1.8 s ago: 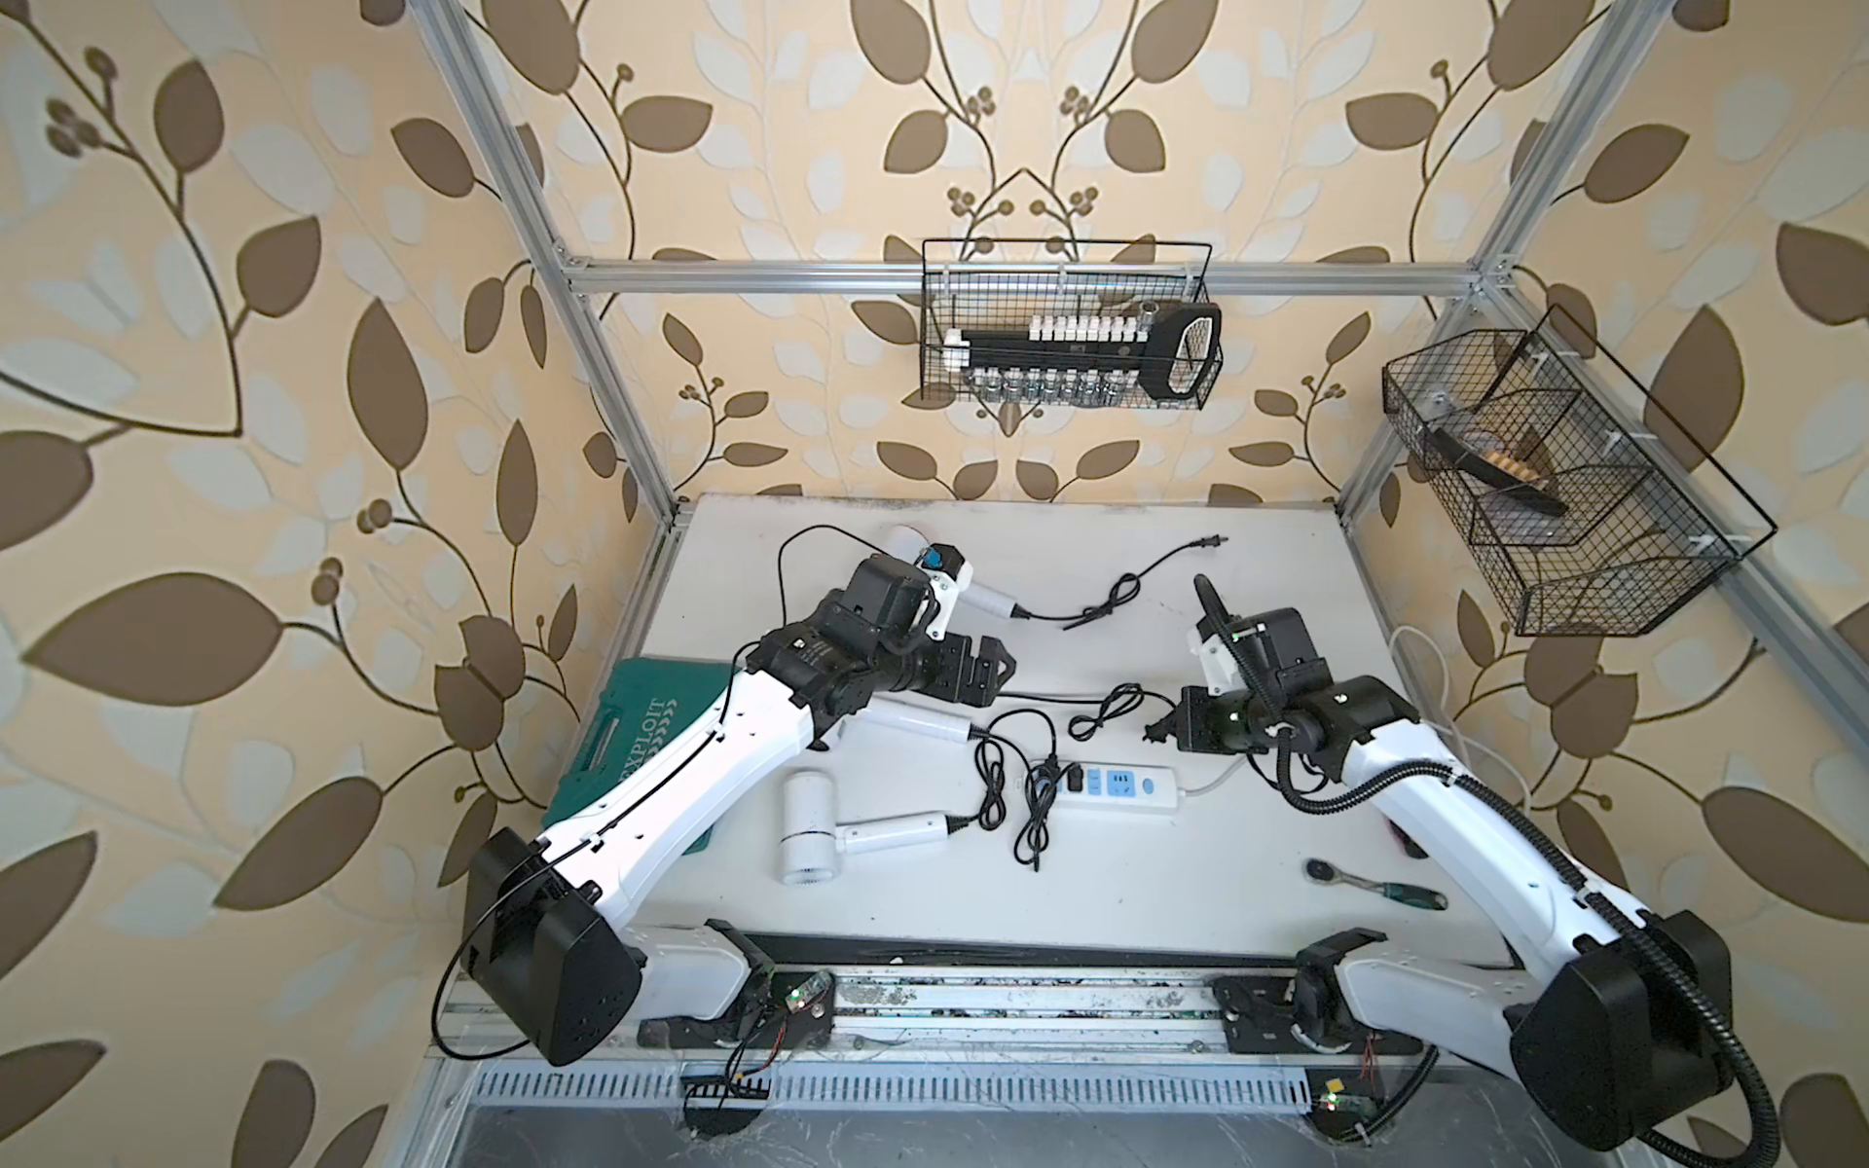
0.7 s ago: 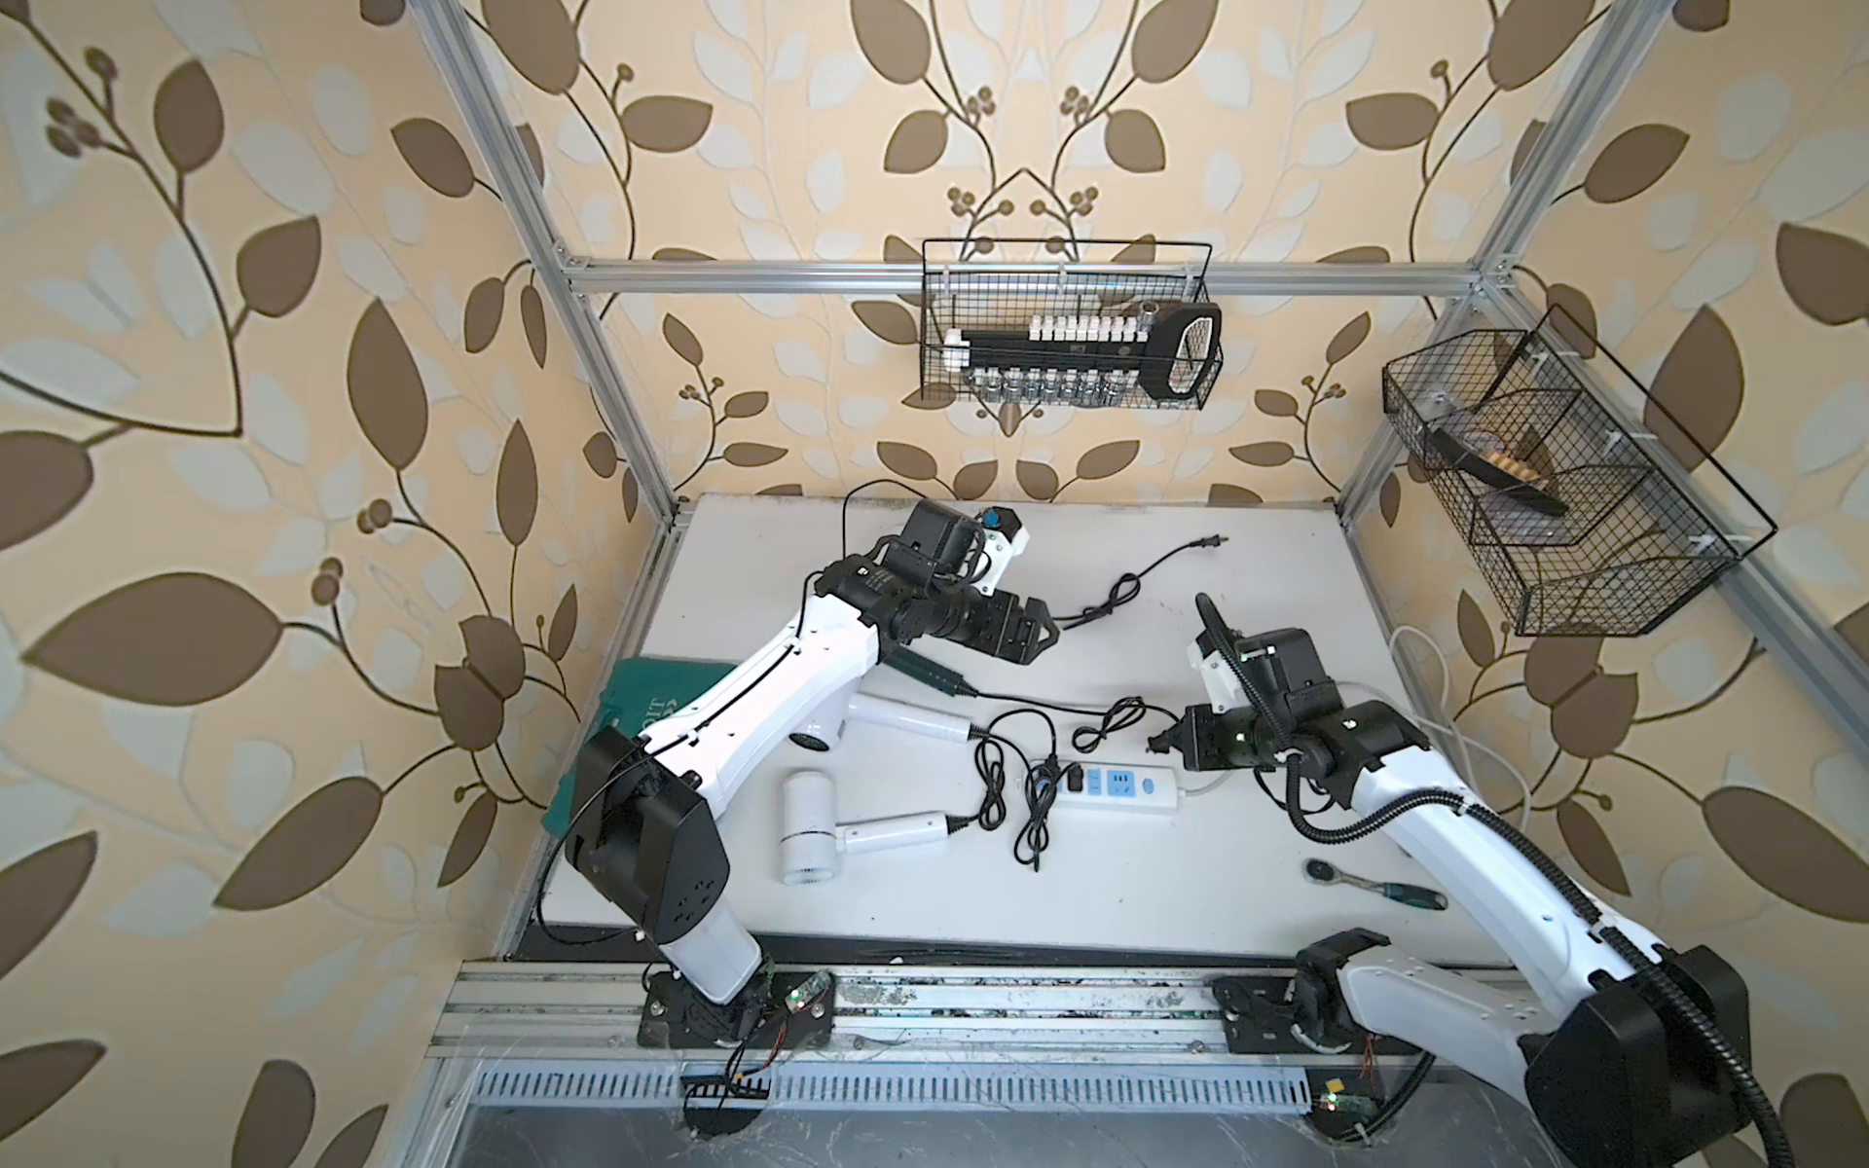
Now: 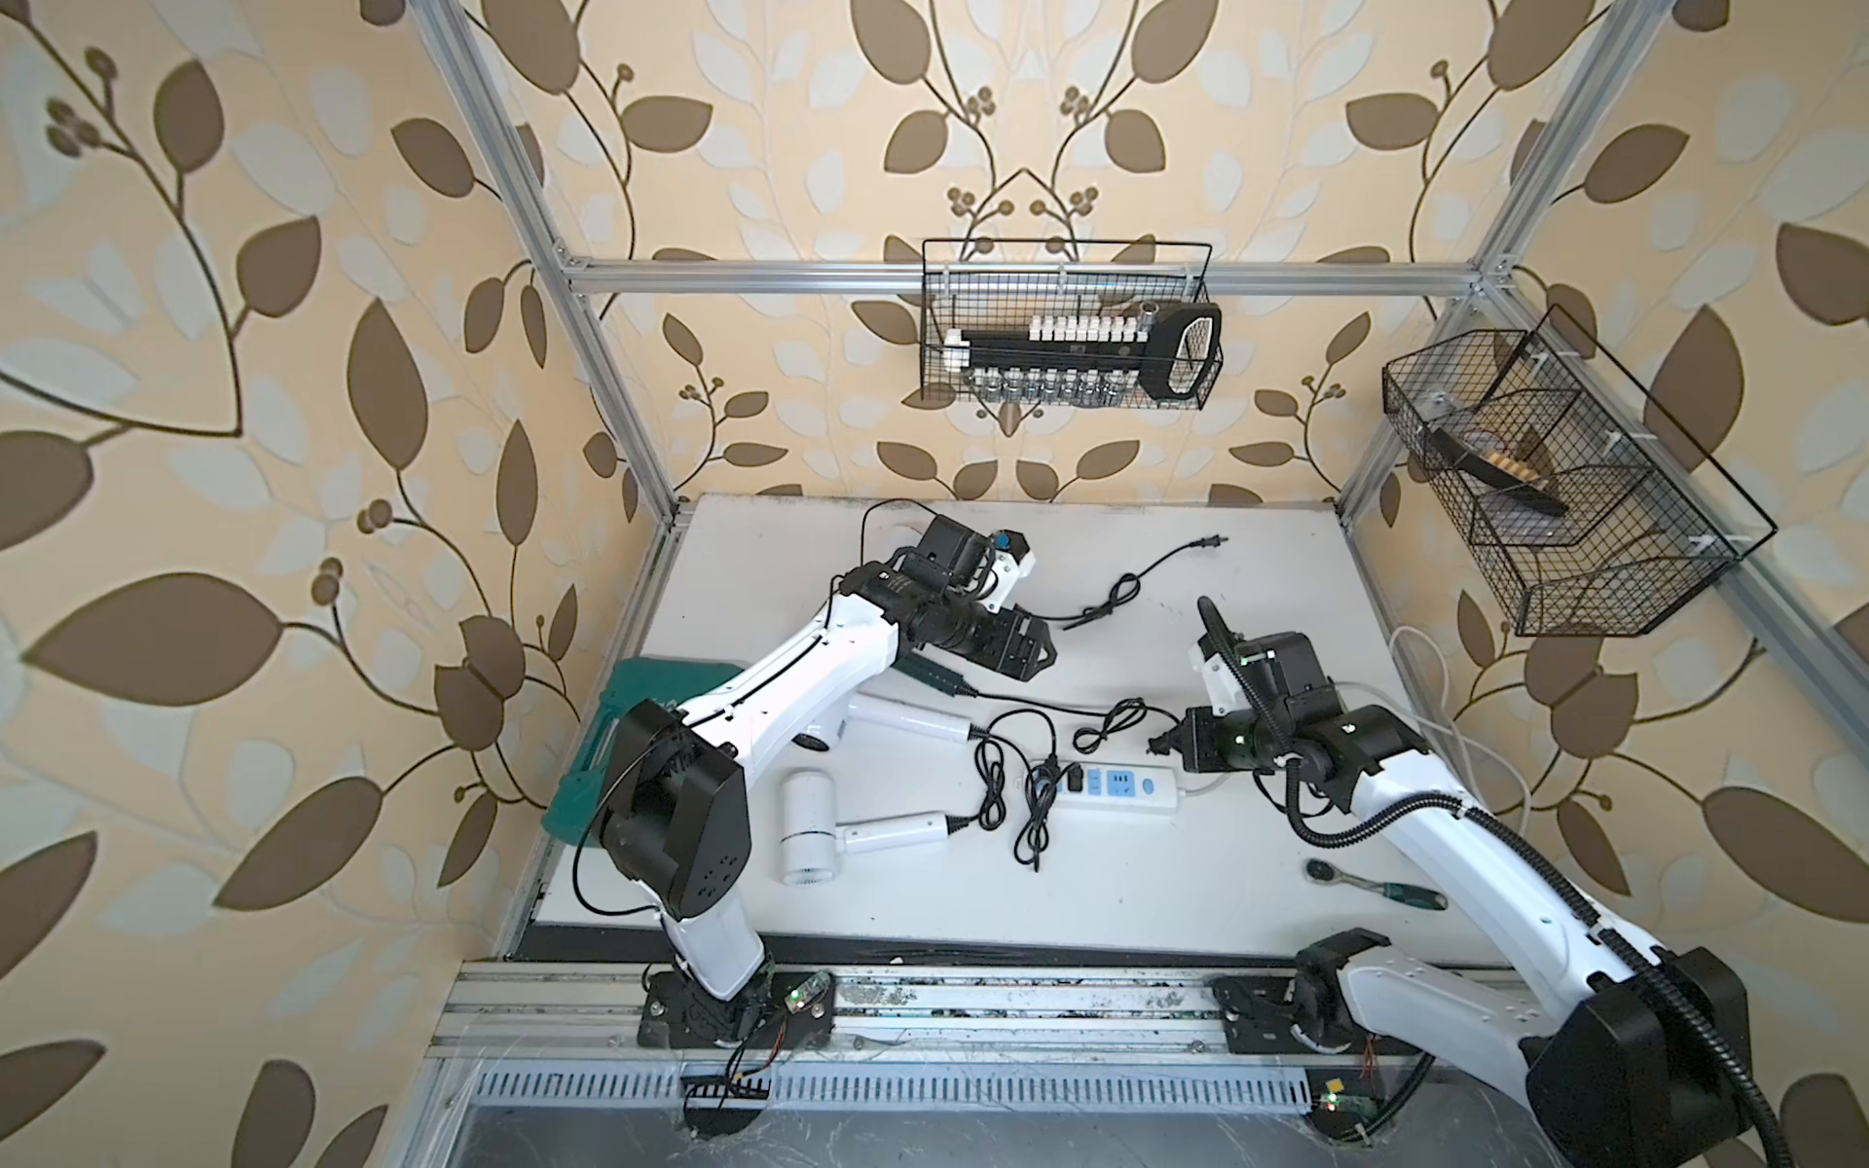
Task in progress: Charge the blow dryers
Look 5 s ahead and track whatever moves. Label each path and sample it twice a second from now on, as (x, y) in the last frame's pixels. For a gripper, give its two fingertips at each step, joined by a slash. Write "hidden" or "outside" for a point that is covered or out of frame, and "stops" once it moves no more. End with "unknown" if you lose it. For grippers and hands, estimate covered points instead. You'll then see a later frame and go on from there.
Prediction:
green dryer's black plug: (1162, 742) (1162, 742) (1160, 742) (1154, 742) (1148, 698) (1152, 693) (1148, 698) (1147, 710) (1139, 731) (1117, 754) (1091, 748)
robot's left gripper: (997, 636)/(1053, 659) (992, 635)/(1051, 658) (992, 635)/(1051, 658) (990, 638)/(1049, 661) (987, 642)/(1047, 665) (995, 663)/(1050, 685) (996, 663)/(1050, 687) (998, 668)/(1054, 694) (1010, 672)/(1066, 694) stops
robot's right gripper: (1170, 738)/(1175, 738) (1170, 737)/(1174, 737) (1167, 738)/(1171, 738) (1162, 736)/(1165, 736) (1156, 691)/(1159, 691) (1162, 686)/(1165, 686) (1155, 690)/(1158, 690) (1155, 704)/(1158, 704) (1157, 723)/(1160, 723) (1117, 756)/(1120, 755) (1101, 751)/(1104, 750)

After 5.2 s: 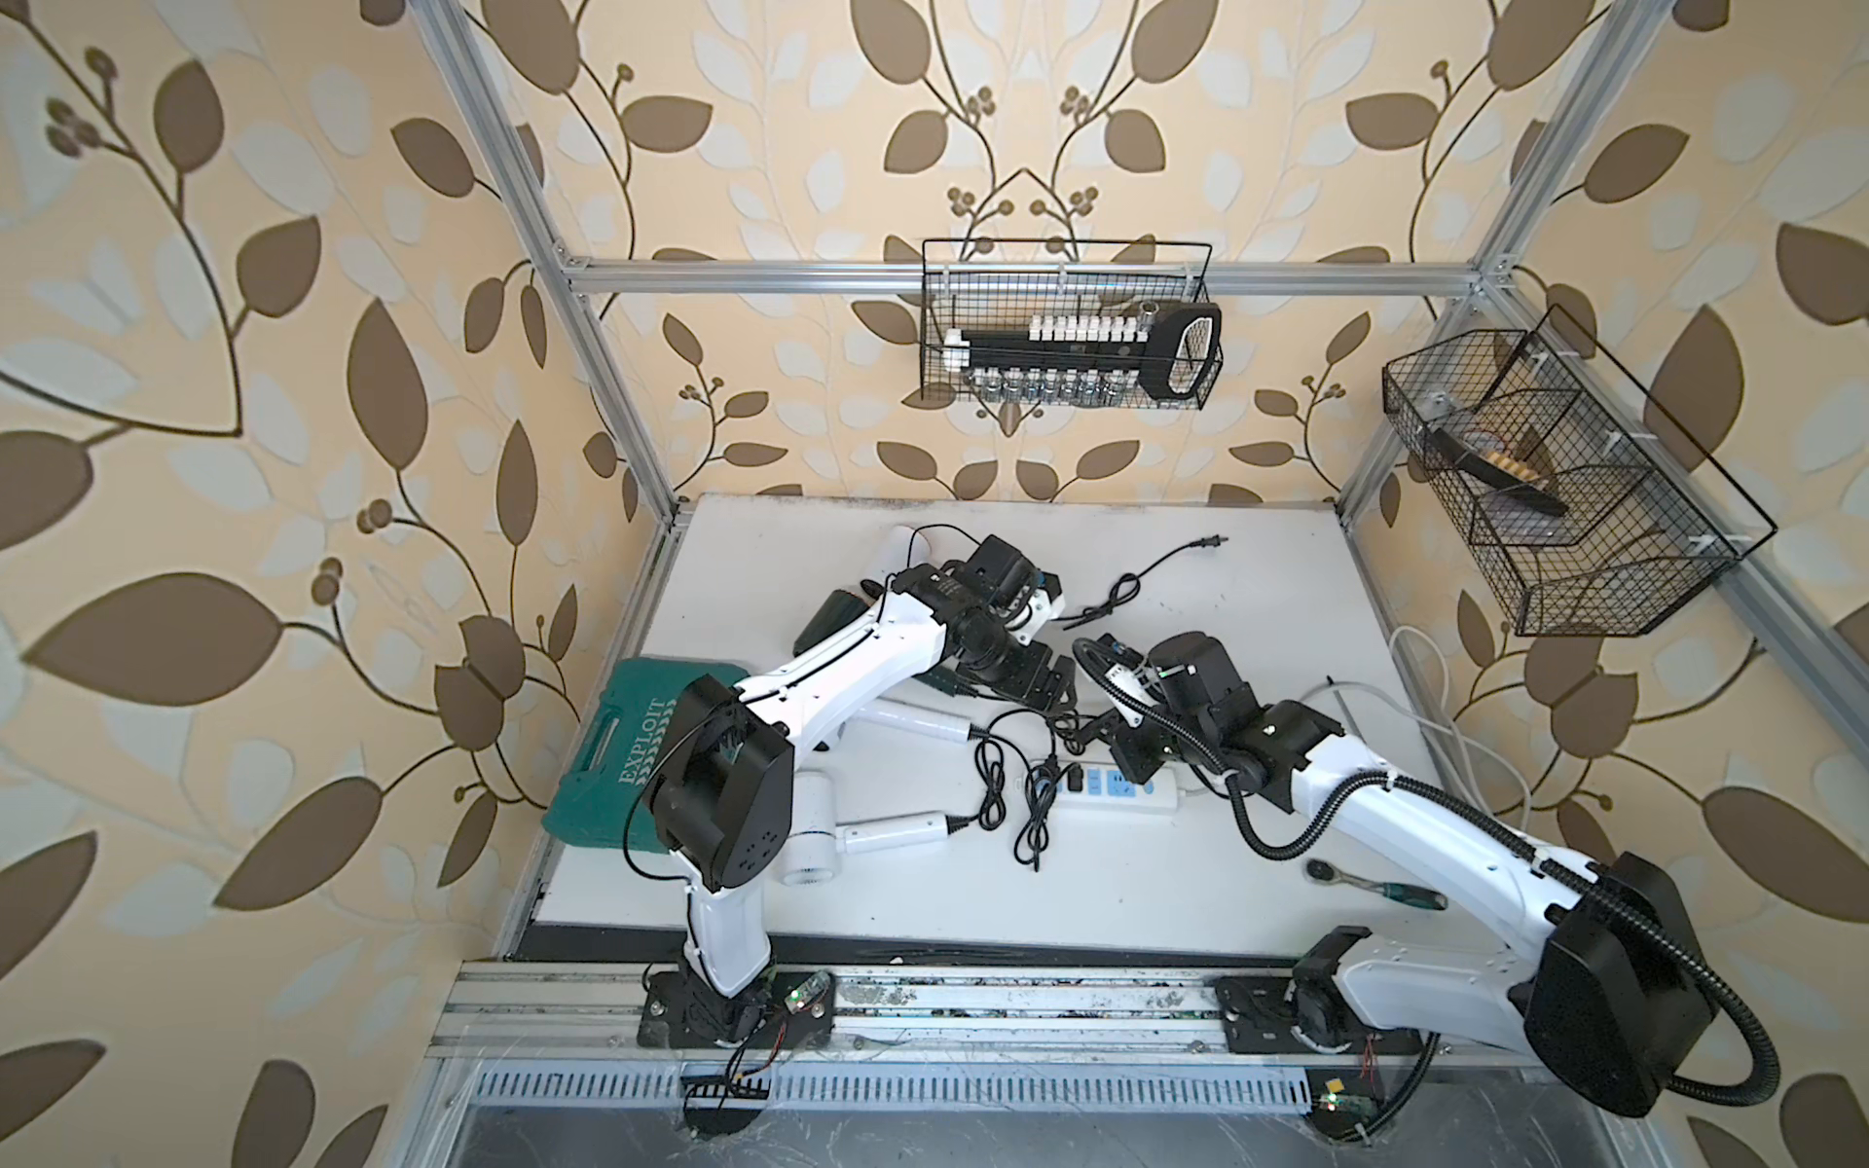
green dryer's black plug: (1080, 739) (1088, 753) (1088, 773) stops
robot's right gripper: (1094, 729)/(1098, 726) (1094, 750)/(1095, 746) (1100, 774)/(1101, 770) stops

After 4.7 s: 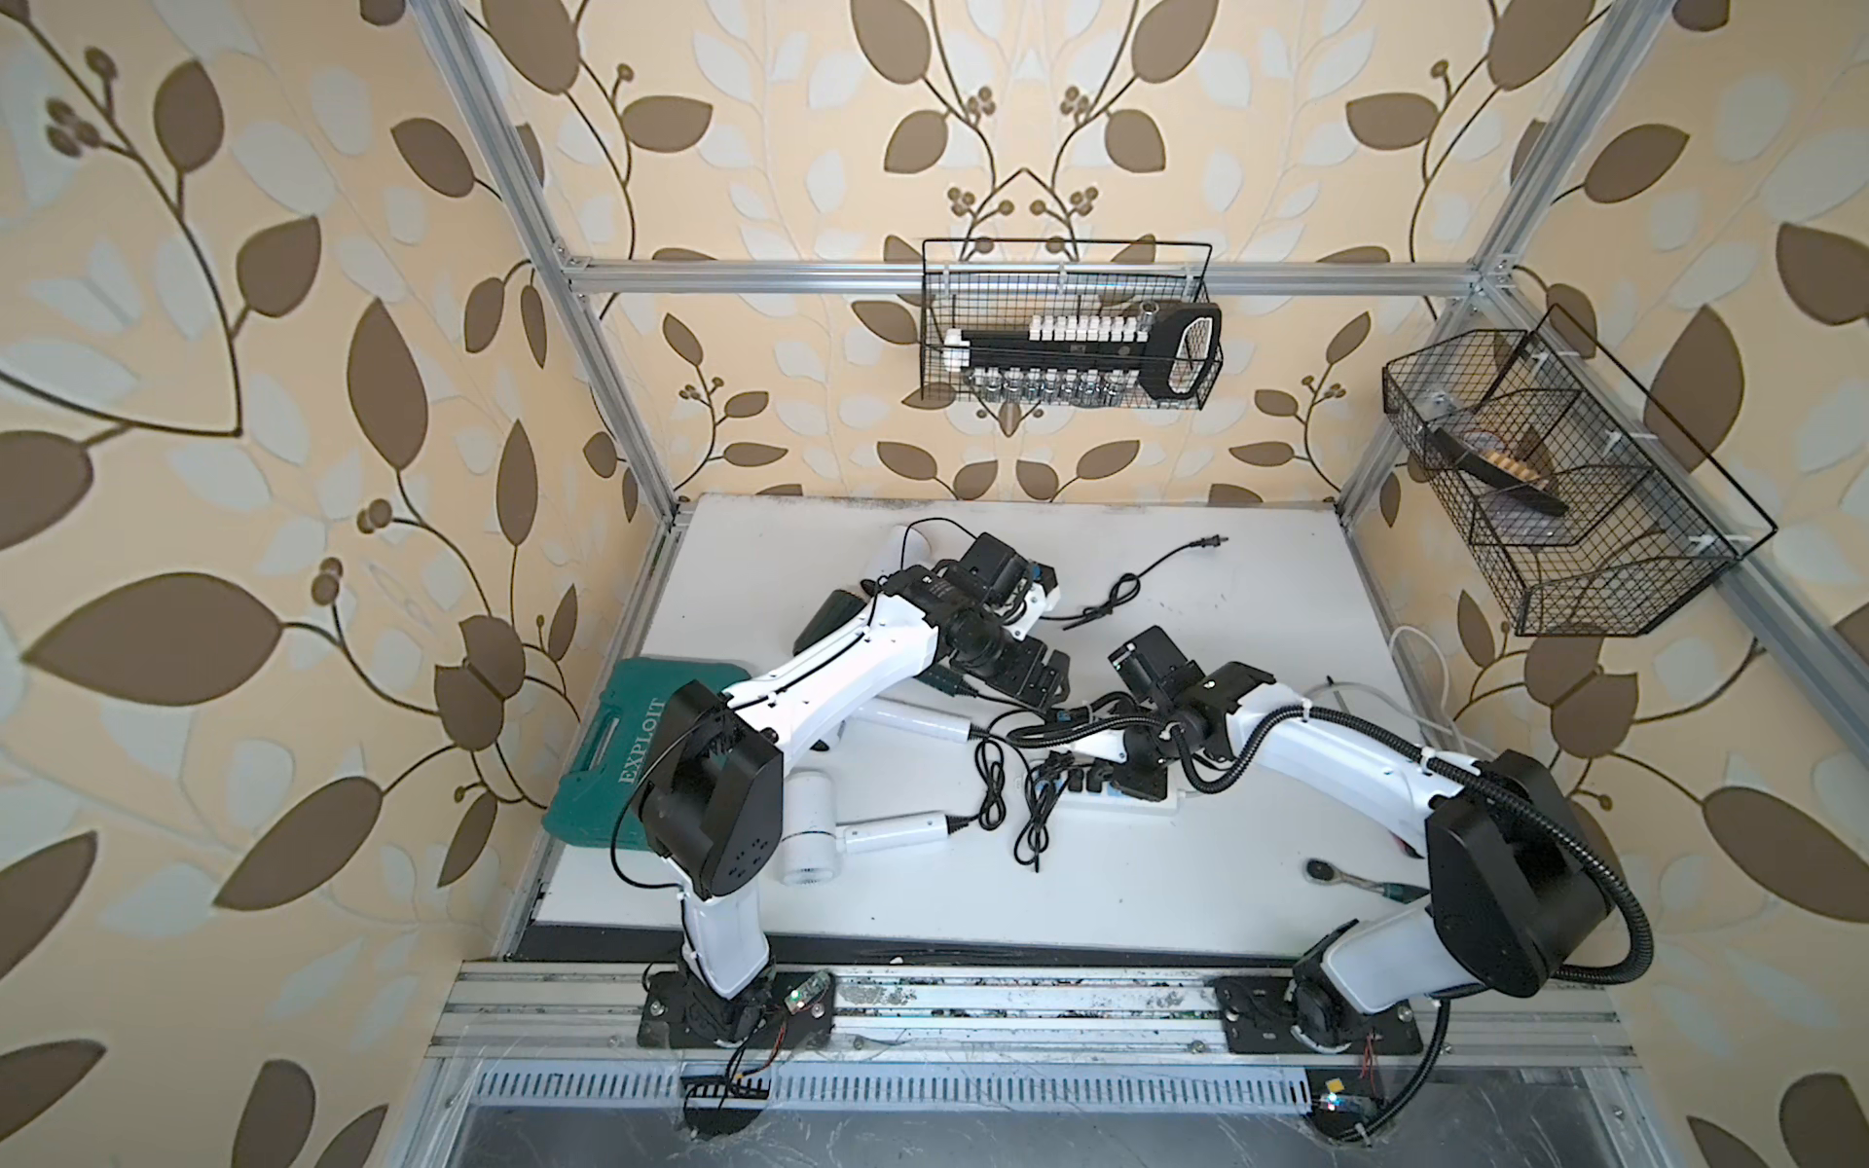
white blow dryer: (929, 575) (929, 575) (929, 575) (929, 575) (929, 575) (925, 575) (880, 563) (860, 558) stops
white dryer's black plug: (1212, 540) (1212, 540) (1212, 540) (1212, 540) (1212, 540) (1214, 556) (1184, 612) (1167, 630) (1165, 629) (1163, 635) (1162, 648)
robot's left gripper: (1009, 668)/(1066, 696) (1011, 663)/(1068, 691) (1008, 660)/(1066, 689) (1065, 623)/(1121, 643) (1085, 625)/(1138, 639) (1071, 636)/(1122, 651) (985, 641)/(1039, 651) (1004, 632)/(1057, 650) (1083, 596)/(1129, 622) (1087, 611)/(1129, 640) (1086, 636)/(1097, 648)
robot's right gripper: (1100, 777)/(1100, 773) (1100, 778)/(1102, 768) (1119, 763)/(1152, 697) (1204, 645)/(1276, 655) (1187, 652)/(1251, 671) (1184, 648)/(1247, 665) (1186, 653)/(1249, 674) stops

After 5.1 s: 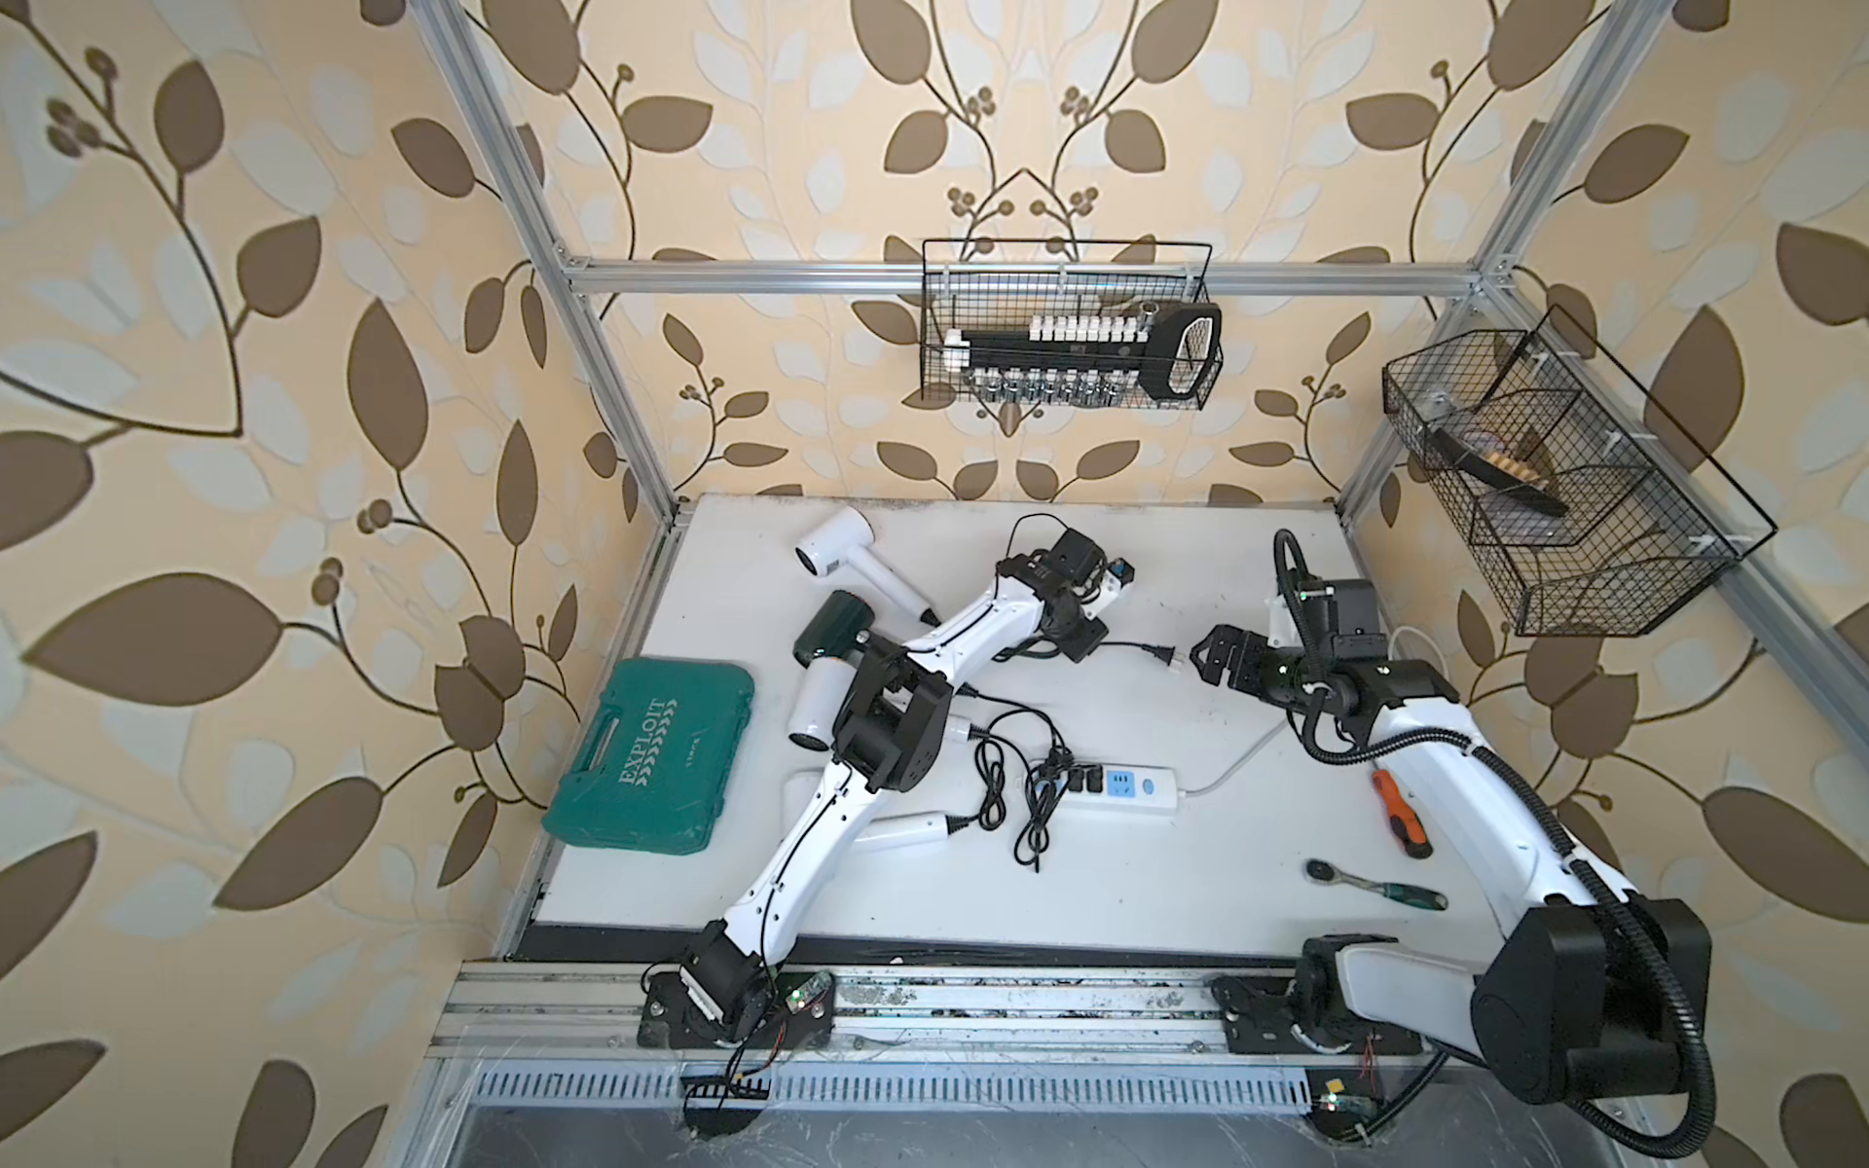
white dryer's black plug: (1162, 651) (1148, 637) (1165, 663) (1163, 692) (1162, 700) (1162, 701) (1157, 694) (1146, 682) (1130, 670) (1116, 694) (1111, 715)
robot's left gripper: (1087, 639)/(1093, 645) (1078, 635)/(1078, 635) (1072, 594)/(1072, 594) (1060, 617)/(1067, 636) (1067, 635)/(1087, 672) (1066, 637)/(1085, 676) (1066, 666)/(1068, 670) (1058, 662)/(1059, 664) (1050, 637)/(1051, 640) (1050, 658)/(1050, 660) (1038, 674)/(1037, 677)
robot's right gripper: (1194, 653)/(1258, 675) (1194, 658)/(1259, 680) (1164, 683)/(1228, 684) (1159, 683)/(1216, 665) (1160, 689)/(1219, 674) (1161, 686)/(1219, 673) (1163, 684)/(1221, 672) (1163, 687)/(1220, 674) (1153, 697)/(1204, 672) (1119, 723)/(1150, 683) (1107, 730)/(1130, 689)

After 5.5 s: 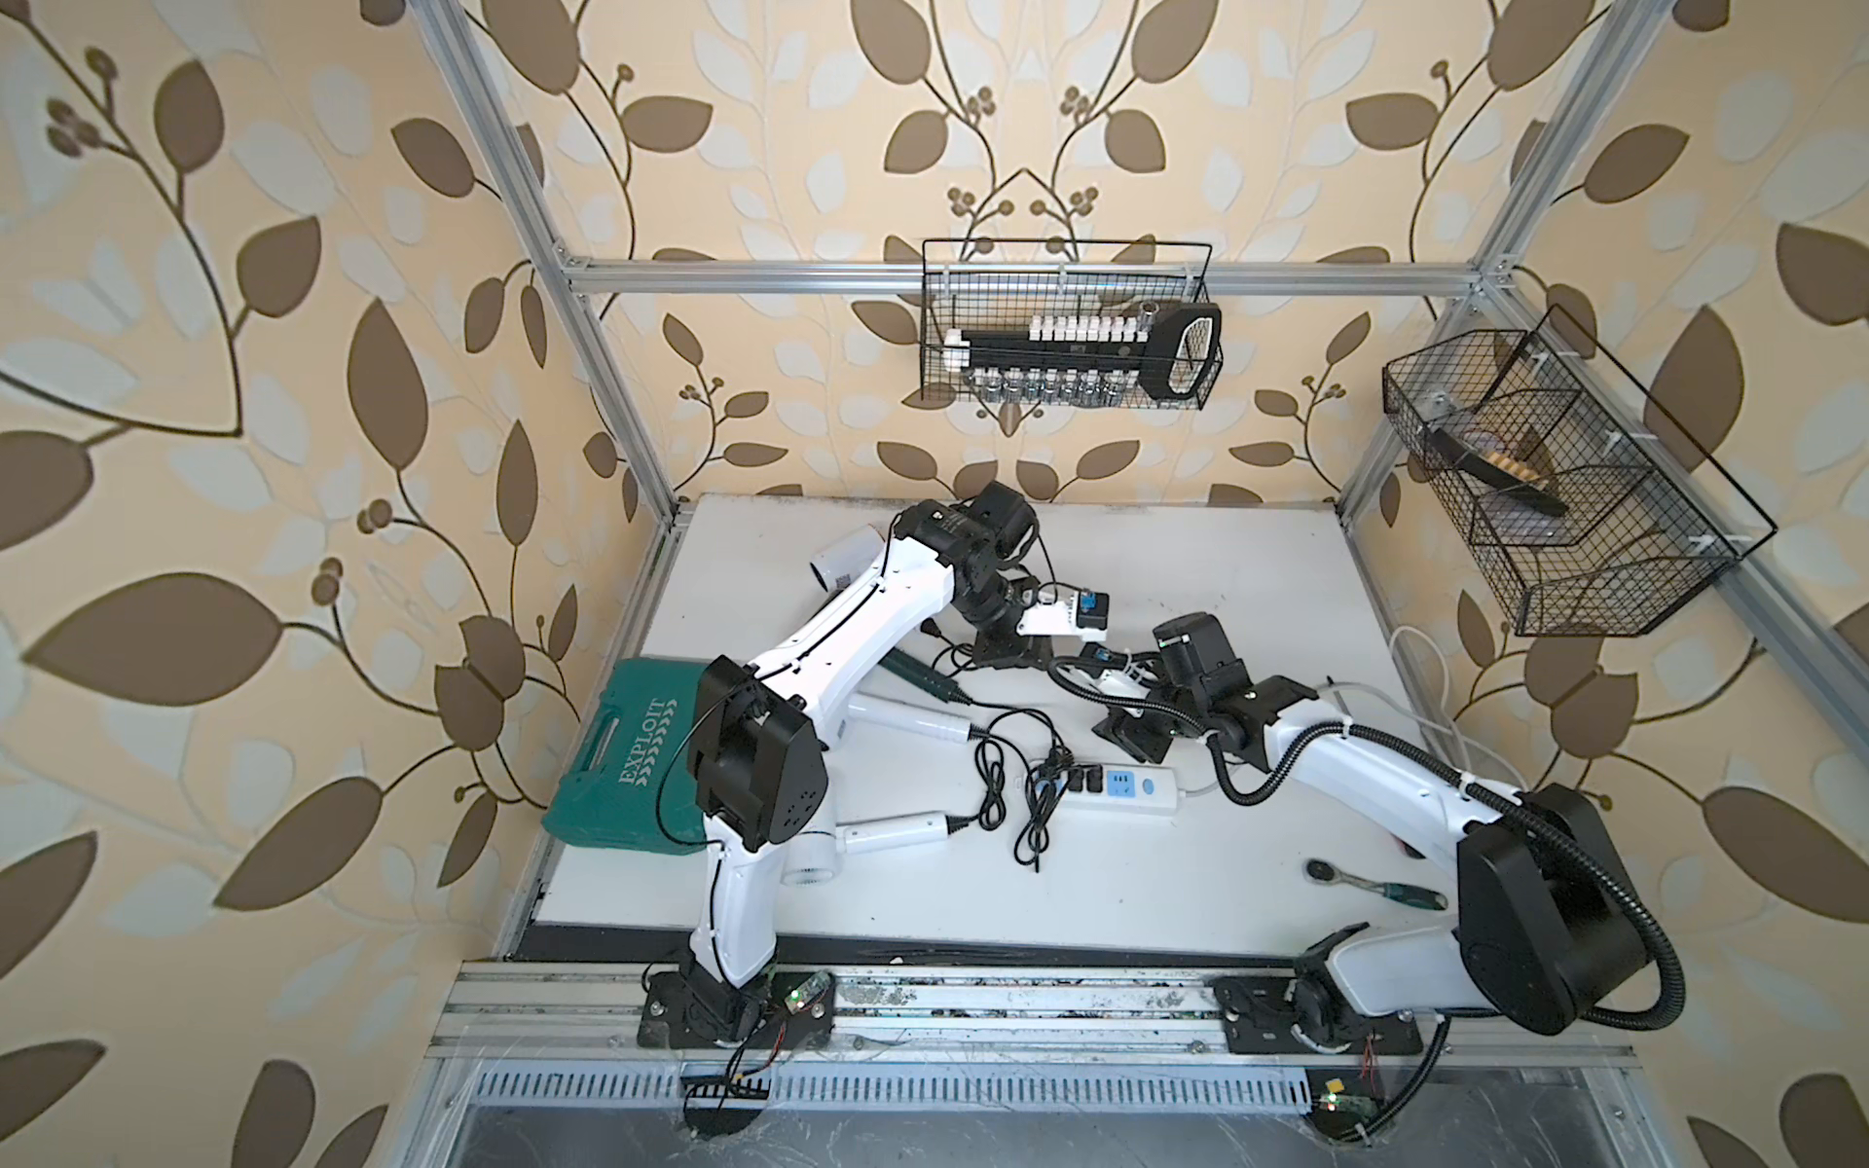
white dryer's black plug: (1116, 712) (1114, 709) (1114, 707) (1119, 704) (1129, 698) (1128, 723) (1128, 746) (1130, 748) (1130, 755) stops
robot's left gripper: (1051, 663)/(1051, 665) (1051, 664)/(1050, 667) (1050, 669)/(1049, 671) (1052, 667)/(1051, 669) (1054, 581)/(1070, 615) (1018, 629)/(1049, 652) (991, 706)/(1021, 724) stops
robot's right gripper: (1095, 730)/(1115, 693) (1099, 716)/(1113, 689) (1100, 712)/(1112, 689) (1106, 707)/(1111, 700) (1121, 691)/(1127, 686) (1117, 732)/(1125, 730) (1122, 747)/(1130, 747) stops

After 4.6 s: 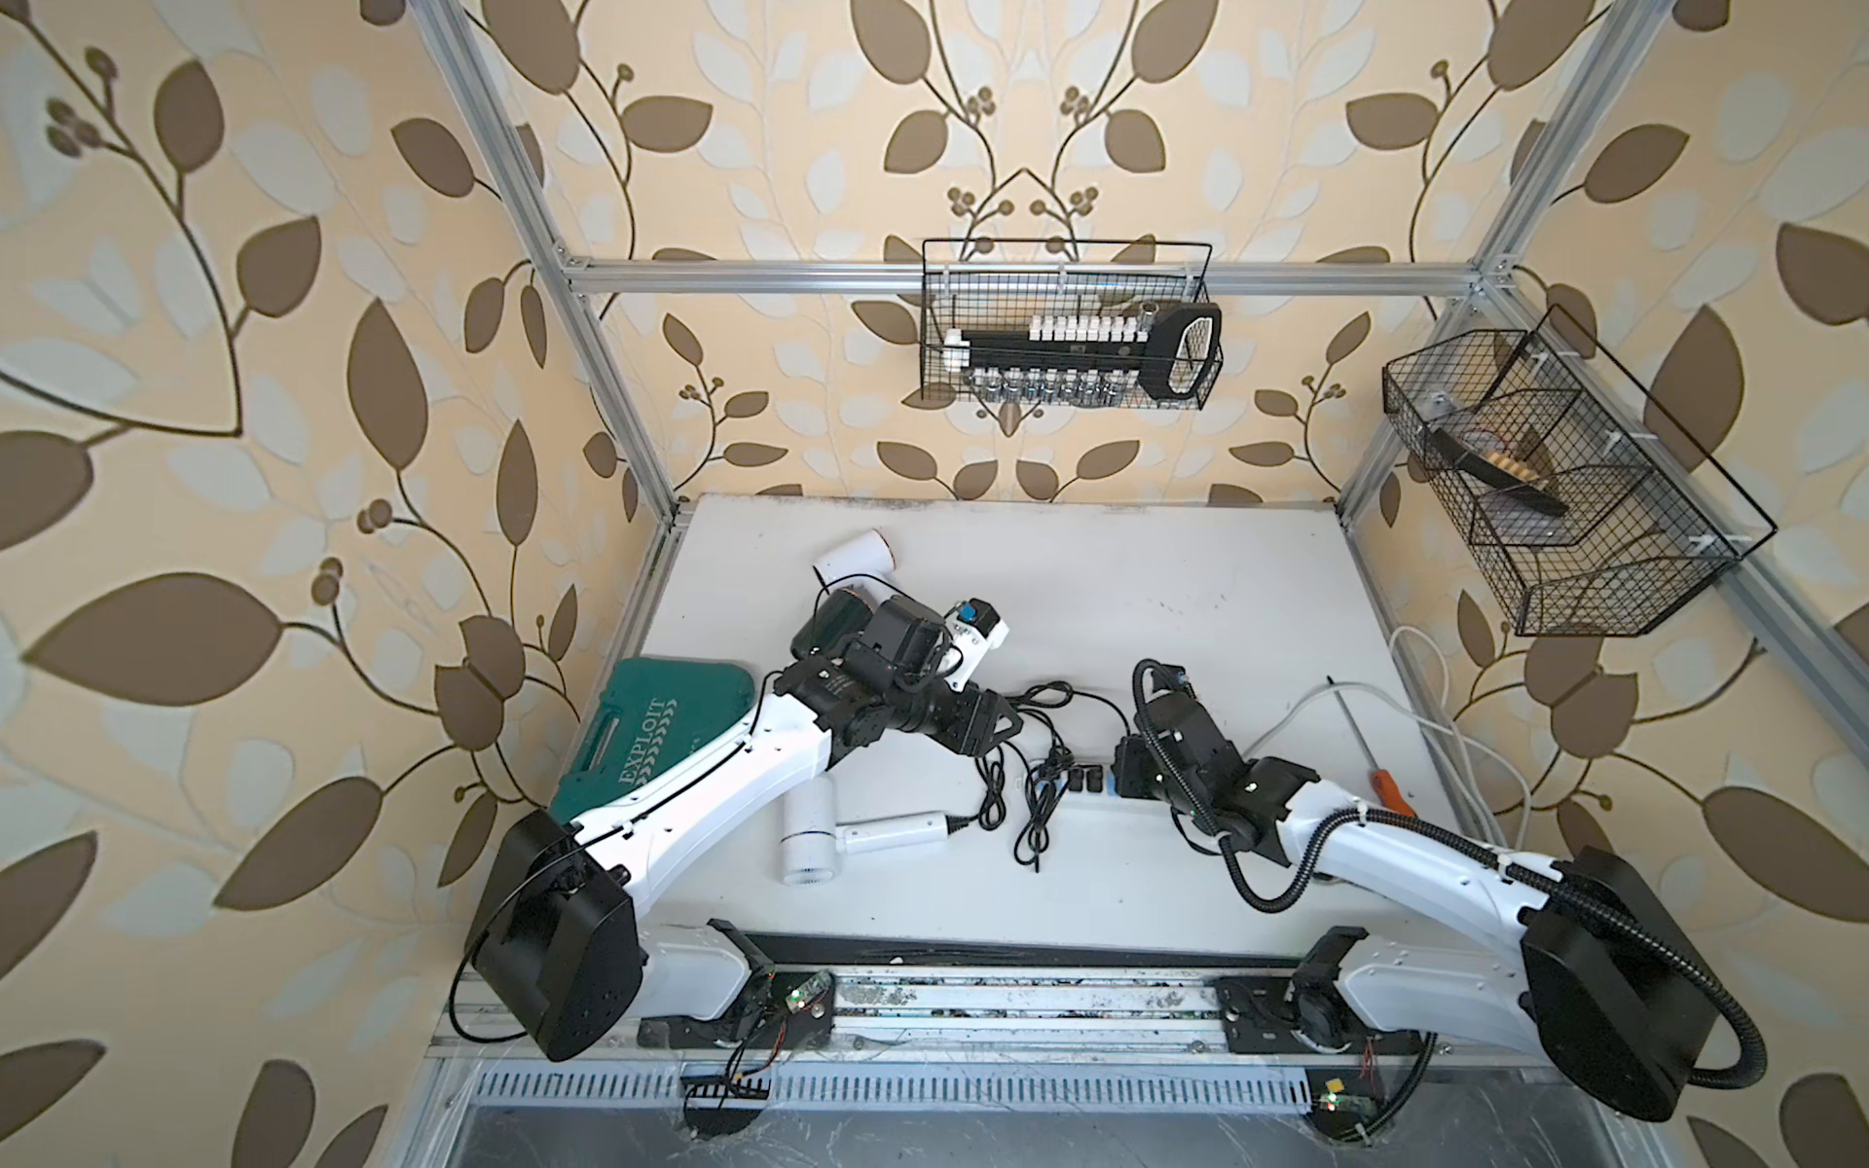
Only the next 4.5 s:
robot's right gripper: (1119, 752)/(1127, 753) (1120, 754)/(1128, 755) (1125, 756)/(1133, 759) (1123, 763)/(1132, 766) (1117, 759)/(1125, 762) (1118, 763)/(1126, 767) (1113, 761)/(1121, 765) (1111, 773)/(1119, 776) (1105, 764)/(1113, 768) (1119, 790)/(1189, 802)

